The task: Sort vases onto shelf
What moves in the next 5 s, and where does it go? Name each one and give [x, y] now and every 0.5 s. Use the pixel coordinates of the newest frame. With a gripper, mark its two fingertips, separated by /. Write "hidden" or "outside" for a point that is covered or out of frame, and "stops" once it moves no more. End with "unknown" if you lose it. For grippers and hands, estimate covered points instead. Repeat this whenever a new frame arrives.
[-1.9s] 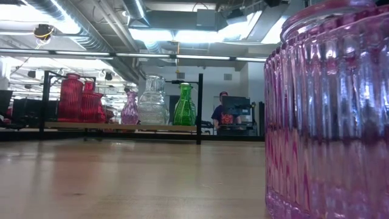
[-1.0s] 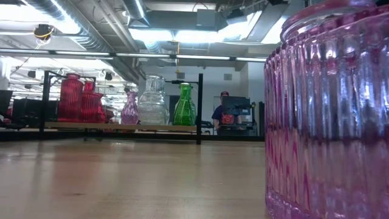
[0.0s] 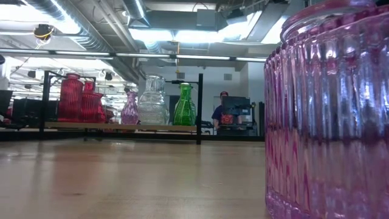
pink ribbed bottle vase: hidden hidden hidden hidden hidden hidden [111, 66] [121, 70] [120, 77] [112, 91] [111, 99]
left gripper: outside outside outside outside outside outside [98, 37]/[121, 34] [111, 45]/[130, 44] [115, 58]/[128, 58] [107, 72]/[119, 73] [107, 79]/[120, 82]

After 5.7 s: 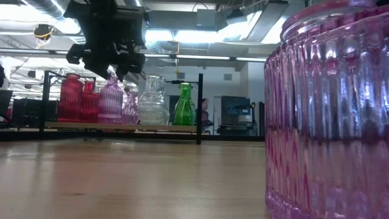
left gripper: [107, 79]/[122, 82] [116, 55]/[129, 57] [109, 56]/[115, 56] [95, 75]/[100, 75] [88, 93]/[92, 92] [99, 101]/[103, 100] [106, 103]/[110, 102] [103, 105]/[108, 104] [108, 102]/[112, 101] [102, 104]/[106, 103] [105, 102]/[109, 101]

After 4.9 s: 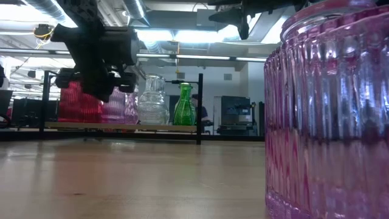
pink ribbed oval glass vase: [337, 119] [337, 119] [337, 119] [337, 119] [337, 119] [337, 119] [337, 119] [337, 119] [338, 119] [341, 119] [351, 122]
left gripper: [104, 102]/[108, 101] [109, 101]/[113, 101] [115, 101]/[120, 100] outside outside outside outside outside [221, 41]/[236, 5] [234, 66]/[278, 3] [270, 79]/[335, 13]
right gripper: [209, 18]/[207, 4] [209, 17]/[207, 2] [208, 17]/[207, 2] [212, 19]/[211, 3] [217, 23]/[218, 5] [221, 26]/[223, 7] outside outside outside outside outside

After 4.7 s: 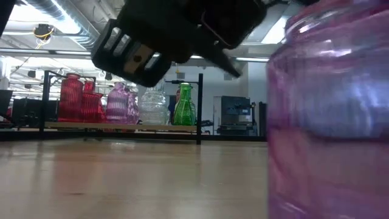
pink ribbed oval glass vase: [342, 119] [358, 123] [367, 125] [367, 125] [368, 124] [376, 122] [382, 120] [374, 143] [383, 155] stops
left gripper: [239, 76]/[295, 3] [291, 82]/[361, 20] [309, 77]/[368, 22] [306, 81]/[364, 30] [312, 89]/[363, 42] [330, 85]/[375, 40] [342, 80]/[378, 44] [320, 127]/[344, 114] [342, 101]/[353, 94] [312, 113]/[321, 108] [290, 123]/[298, 118]

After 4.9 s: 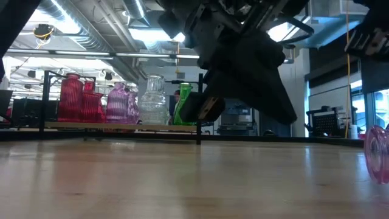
pink ribbed oval glass vase: [383, 155] [383, 155] [383, 155] [383, 155] [378, 155] [371, 156] [364, 146] [352, 146] [357, 150] [348, 154] [338, 154]
left gripper: [288, 123]/[295, 119] [299, 119]/[309, 113] [310, 116]/[320, 110] [341, 132]/[347, 125] [346, 132]/[351, 125] [342, 128]/[349, 120] [327, 144]/[352, 110] [284, 162]/[316, 126] [287, 136]/[314, 104] [271, 154]/[304, 116] [267, 138]/[283, 96]
right gripper: outside outside outside outside outside outside outside outside outside [380, 152]/[387, 152] [368, 152]/[381, 152]

